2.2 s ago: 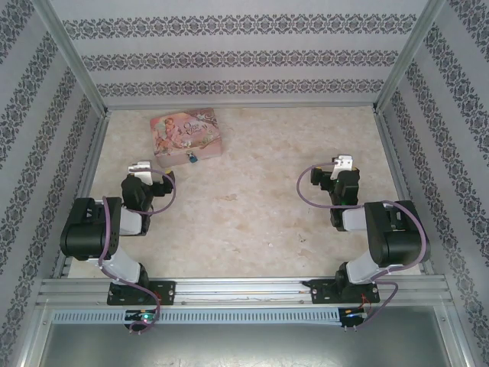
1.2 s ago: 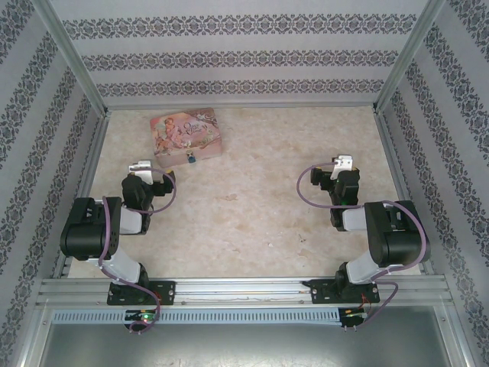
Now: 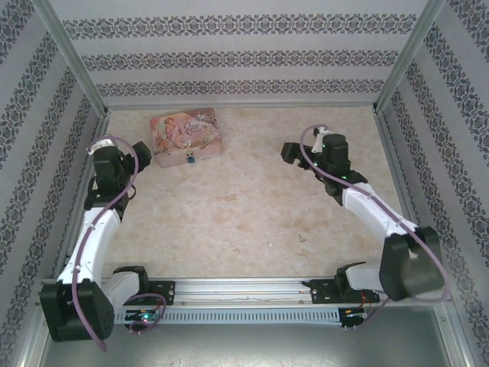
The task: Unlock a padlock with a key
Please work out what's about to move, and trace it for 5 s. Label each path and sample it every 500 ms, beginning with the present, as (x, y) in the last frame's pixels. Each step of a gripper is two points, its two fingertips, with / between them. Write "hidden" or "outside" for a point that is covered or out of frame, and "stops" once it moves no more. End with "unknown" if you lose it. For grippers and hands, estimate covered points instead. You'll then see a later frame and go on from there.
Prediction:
pink illustrated tin box: (186, 138) (186, 138) (186, 138) (186, 138) (186, 138) (186, 137) (187, 137) (192, 139) (202, 144) (215, 151) (231, 160)
small blue padlock: (191, 158) (189, 158) (191, 158) (190, 158) (190, 158) (190, 158) (189, 159) (194, 161) (202, 167) (213, 175) (228, 185)
robot's left gripper: (115, 160)/(139, 145) (130, 161)/(144, 145) (142, 152)/(154, 138) (148, 151)/(158, 138) (151, 148)/(161, 136) (153, 147)/(162, 134) (154, 145)/(163, 133) (159, 146)/(169, 134) (170, 150)/(181, 139) (182, 155)/(195, 146) (198, 163)/(212, 156)
robot's right gripper: (285, 146)/(308, 151) (245, 133)/(264, 140) (224, 125)/(240, 134) (214, 122)/(231, 131) (205, 120)/(222, 129) (200, 122)/(217, 131) (200, 123)/(217, 132) (205, 128)/(222, 136) (215, 135)/(233, 143) (226, 147)/(245, 154) (242, 159)/(262, 165)

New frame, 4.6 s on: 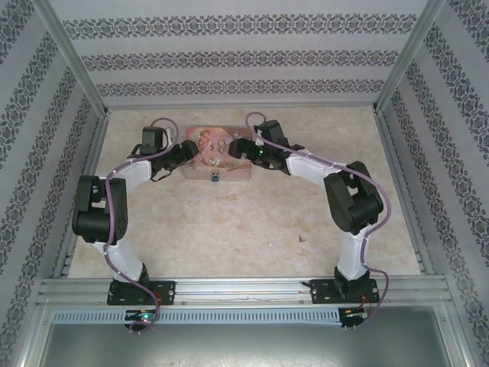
pink illustrated tin box: (218, 153) (234, 161) (244, 168) (252, 173) (256, 175) stops
small blue padlock: (215, 177) (231, 187) (239, 192) (246, 197) (251, 200) stops
small silver keys on a ring: (302, 239) (302, 239) (302, 239) (302, 239) (302, 239) (302, 239) (302, 239) (302, 239) (300, 237) (297, 235) (293, 228)
robot's left gripper: (185, 157)/(198, 148) (201, 164)/(215, 157) (213, 168)/(228, 162) (219, 174)/(238, 167) (209, 170)/(230, 165) (203, 190)/(222, 183) (200, 186)/(220, 179) (197, 185)/(217, 177) (197, 186)/(217, 178) (196, 185)/(216, 177) (197, 177)/(218, 170)
robot's right gripper: (229, 150)/(249, 157) (246, 161)/(266, 168) (257, 174)/(278, 181) (268, 178)/(289, 185) (288, 190)/(309, 195) (295, 226)/(313, 234) (301, 232)/(311, 240) (303, 235)/(308, 241) (303, 240)/(307, 245) (303, 241)/(306, 245) (300, 230)/(300, 230)

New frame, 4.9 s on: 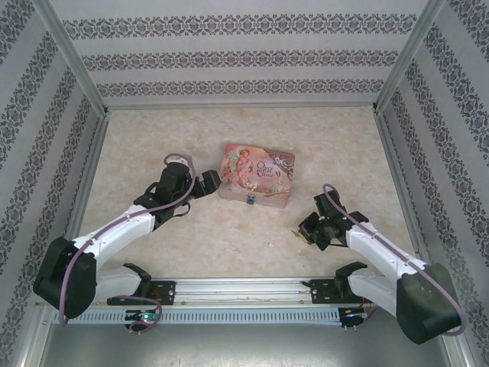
small silver keys on a ring: (296, 233) (284, 208) (273, 183) (261, 158) (261, 157) (261, 156) (261, 156) (263, 157) (263, 157) (263, 157) (260, 156)
robot's left gripper: (197, 182)/(217, 175) (207, 169)/(225, 160) (228, 166)/(237, 150) (251, 156)/(253, 140) (263, 152)/(262, 136) (264, 152)/(263, 136) (264, 152)/(264, 137) (263, 154)/(263, 143) (263, 152)/(263, 146) (262, 151)/(262, 150) (259, 149)/(259, 149)
robot's right gripper: (301, 235)/(301, 235) (294, 212)/(294, 212) (281, 180)/(281, 180) (265, 157)/(265, 157) (259, 154)/(259, 154) (261, 152)/(261, 152) (264, 154)/(264, 154) (266, 156)/(266, 156) (266, 156)/(266, 156) (266, 156)/(266, 156) (271, 155)/(273, 159)

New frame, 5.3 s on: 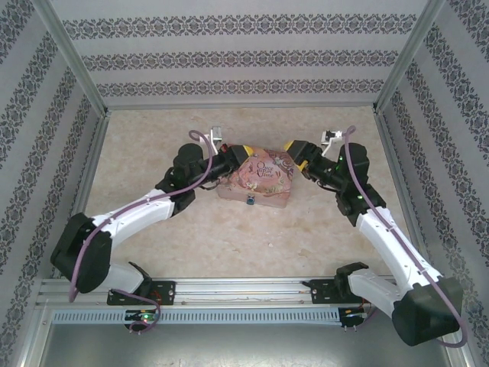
small silver keys on a ring: (254, 154) (252, 159) (252, 162) (252, 165) (252, 166) (252, 161) (253, 158) (251, 160) (254, 159) (256, 165) (255, 166)
robot's left gripper: (252, 149)/(252, 149) (251, 151)/(251, 151) (254, 159)/(254, 159) (254, 159)/(254, 159) (247, 154)/(250, 155) (232, 152)/(237, 151) (245, 154)/(251, 153) (248, 151)/(249, 151) (250, 150)/(250, 150) (256, 156)/(256, 156) (256, 158)/(256, 158)
robot's right gripper: (285, 146)/(290, 154) (269, 161)/(273, 161) (256, 167)/(258, 165) (254, 167)/(254, 167) (254, 166)/(254, 166) (255, 158)/(255, 158) (253, 159)/(253, 159) (251, 160)/(251, 160) (258, 159)/(260, 160) (258, 166)/(259, 166) (257, 168)/(257, 168)

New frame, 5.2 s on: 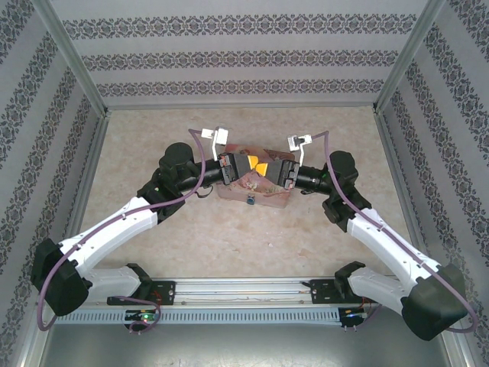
small silver keys on a ring: (255, 167) (255, 166) (254, 166) (254, 167) (255, 168) (262, 178) (270, 184) (275, 184) (274, 183) (270, 183) (267, 184)
robot's left gripper: (256, 158)/(256, 158) (256, 158)/(256, 158) (256, 157)/(256, 157) (256, 156)/(256, 156) (255, 156)/(255, 156) (225, 157)/(232, 157) (217, 191)/(231, 191) (235, 201)/(248, 202) stops
robot's right gripper: (256, 167)/(256, 167) (255, 168)/(256, 168) (255, 169)/(256, 169) (255, 167)/(256, 167) (255, 167)/(255, 167) (260, 177)/(260, 177) (272, 189)/(272, 189) (277, 187)/(277, 187) (276, 185)/(276, 185) (270, 187)/(270, 187) (270, 188)/(270, 188)

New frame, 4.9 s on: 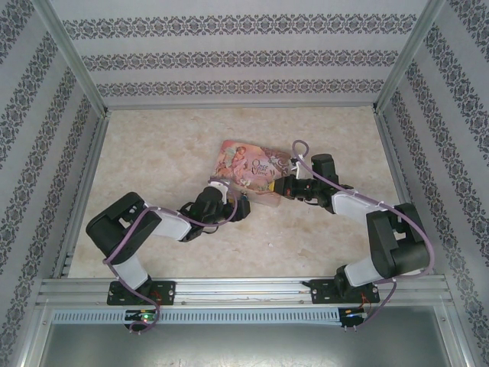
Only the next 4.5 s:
pink illustrated tin box: (251, 173) (251, 173) (251, 173) (252, 172) (252, 171) (253, 171) (255, 172) (257, 171) (259, 171) (261, 172)
small blue padlock: (244, 198) (245, 198) (245, 198) (246, 197) (246, 196) (246, 195) (247, 194) (250, 192) stops
small silver keys on a ring: (268, 184) (264, 181) (260, 178) (260, 176) (259, 175) (262, 181) (268, 198) (266, 208) (264, 211) (262, 207)
robot's left gripper: (236, 202)/(250, 203) (239, 199)/(252, 200) (244, 197)/(255, 199) (245, 197)/(254, 198) (246, 196)/(251, 196) (247, 197)/(251, 197) (249, 197)/(252, 196) (252, 195)/(256, 194) stops
robot's right gripper: (269, 187)/(269, 187) (265, 180)/(265, 180) (261, 181)/(261, 181) (260, 181)/(260, 181) (260, 181)/(260, 181) (264, 178)/(264, 178) (267, 205)/(267, 205) (265, 220)/(265, 220) (261, 214)/(261, 214) (261, 211)/(261, 211)

